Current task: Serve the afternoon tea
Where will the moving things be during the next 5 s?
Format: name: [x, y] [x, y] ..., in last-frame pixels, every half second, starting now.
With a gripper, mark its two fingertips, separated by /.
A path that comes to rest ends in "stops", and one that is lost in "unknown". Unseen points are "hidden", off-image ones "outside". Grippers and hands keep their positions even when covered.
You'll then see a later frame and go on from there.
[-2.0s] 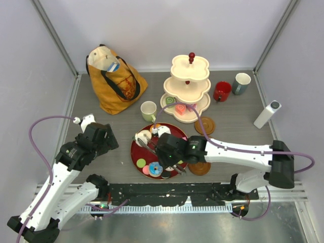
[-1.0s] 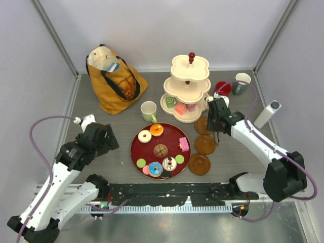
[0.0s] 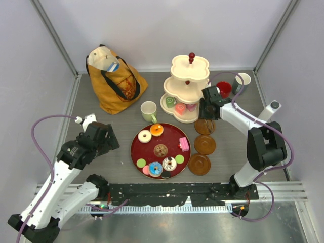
metal tongs: [206, 111] [207, 115] [212, 125] [215, 133] [194, 153] [196, 157] [190, 162] [185, 165] [180, 168] [177, 169] [182, 153]
blue donut: [155, 169] [155, 169] [155, 169] [155, 169] [155, 169] [155, 169] [155, 169] [155, 169] [155, 168] [156, 166] [163, 143]
robot's right gripper: [201, 118]/[209, 118] [201, 118]/[210, 118] [206, 130]/[216, 131] [207, 139]/[217, 140] [189, 161]/[198, 156] [193, 167]/[203, 161] [188, 173]/[197, 166] [178, 184]/[185, 173] [178, 182]/[185, 171] [177, 184]/[184, 172] [179, 179]/[184, 170]

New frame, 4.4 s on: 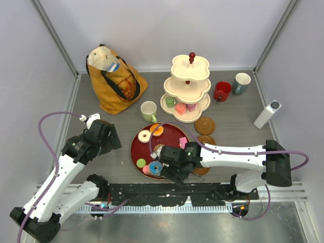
metal tongs: [177, 171] [181, 155] [186, 139] [186, 115] [180, 101] [181, 99] [184, 98] [183, 99] [177, 110] [174, 130] [171, 145]
blue donut: [155, 168] [162, 146] [169, 123] [171, 96] [167, 83] hidden hidden hidden hidden hidden [177, 82]
robot's right gripper: [178, 184]/[184, 172] [179, 179]/[184, 171] [180, 159]/[186, 153] [185, 119]/[193, 116] [176, 110]/[183, 107] [179, 104]/[187, 101] [181, 105]/[192, 101] [179, 106]/[191, 101] [170, 120]/[181, 113] [176, 152]/[185, 144] [173, 154]/[182, 146]

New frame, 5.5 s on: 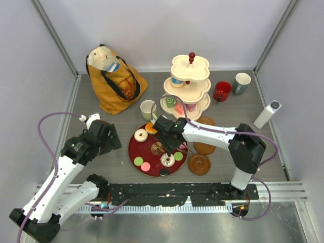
metal tongs: [170, 142] [173, 140] [189, 123] [198, 111] [198, 108] [198, 111] [176, 136] [164, 146] [159, 147] [159, 143] [181, 133]
orange donut: [152, 128] [154, 127] [174, 101] [185, 87] [186, 88] [186, 91] stops
white donut: [141, 135] [139, 138] [139, 138] [139, 138] [139, 138] [139, 138] [139, 138] [139, 138] [140, 136] [143, 133] [165, 115]
robot's left gripper: [98, 150]/[118, 143] [98, 150]/[118, 143] [98, 150]/[118, 143] [98, 150]/[118, 143] [98, 150]/[118, 143] [99, 150]/[118, 143] [101, 148]/[120, 142] [110, 150]/[126, 146] [110, 152]/[126, 149] [109, 154]/[125, 148] [112, 152]/[128, 146]
robot's right gripper: [171, 150]/[180, 142] [173, 147]/[179, 142] [182, 140]/[189, 135] [194, 115]/[202, 113] [194, 116]/[205, 113] [194, 115]/[206, 112] [171, 147]/[181, 138] [162, 158]/[170, 149] [155, 154]/[163, 145] [159, 150]/[165, 143] [176, 140]/[184, 136]

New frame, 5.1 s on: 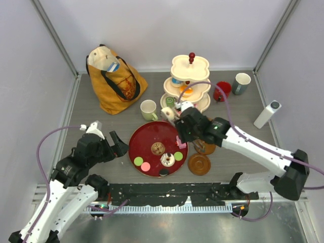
metal tongs: [184, 132] [209, 118] [208, 106] [205, 100] [204, 103] [198, 120] [192, 138] [190, 152] [195, 154] stops
white donut: [168, 113] [200, 98] [201, 88] [198, 85] stops
robot's left gripper: [113, 152]/[128, 146] [116, 150]/[131, 144] [116, 151]/[132, 145] [116, 150]/[132, 144] [116, 150]/[132, 144] [116, 151]/[132, 145] [116, 155]/[131, 147] [116, 157]/[131, 149] stops
robot's right gripper: [180, 137]/[188, 133] [206, 122]/[215, 121] [203, 110]/[212, 110] [199, 105]/[210, 104] [199, 103]/[212, 103] [202, 119]/[215, 118] [181, 151]/[190, 144] [188, 158]/[199, 153] [191, 162]/[202, 157] stops

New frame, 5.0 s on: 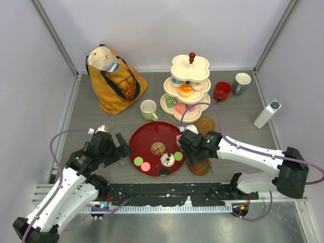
metal tongs: [194, 154] [195, 152] [193, 153] [193, 154] [202, 139] [209, 126] [206, 118] [204, 117] [204, 117] [202, 121] [202, 120]
pink cake slice: [181, 142] [181, 142] [181, 142] hidden [196, 115] [203, 108] [201, 106] stops
robot's right gripper: [191, 162]/[201, 157] [191, 159]/[201, 154] [190, 162]/[200, 157] [191, 163]/[199, 159] [196, 147]/[202, 145] [207, 130]/[213, 130] [199, 124]/[205, 125] [197, 121]/[202, 122] [196, 122]/[202, 124] [194, 125]/[201, 128] [193, 123]/[201, 127]

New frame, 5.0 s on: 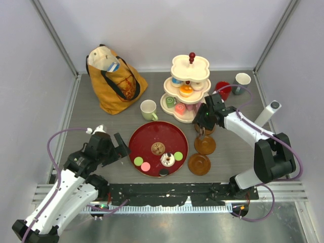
metal tongs: [202, 120] [205, 118] [204, 119] [199, 133] [194, 148] [189, 164] [187, 168] [185, 165] [183, 151] [194, 123] [202, 103]
chocolate-striped donut: [168, 159] [168, 159] [168, 159] [168, 159] [168, 159] [168, 159] [167, 159] [166, 154] [164, 135] [179, 103] [191, 79]
robot's right gripper: [193, 123]/[201, 127] [197, 119]/[205, 123] [195, 121]/[204, 124] [198, 122]/[208, 125] [188, 143]/[198, 141] [188, 176]/[197, 169] [187, 177]/[196, 168] [185, 175]/[192, 167] [182, 159]/[189, 153] [188, 115]/[197, 112] [212, 104]/[222, 104]

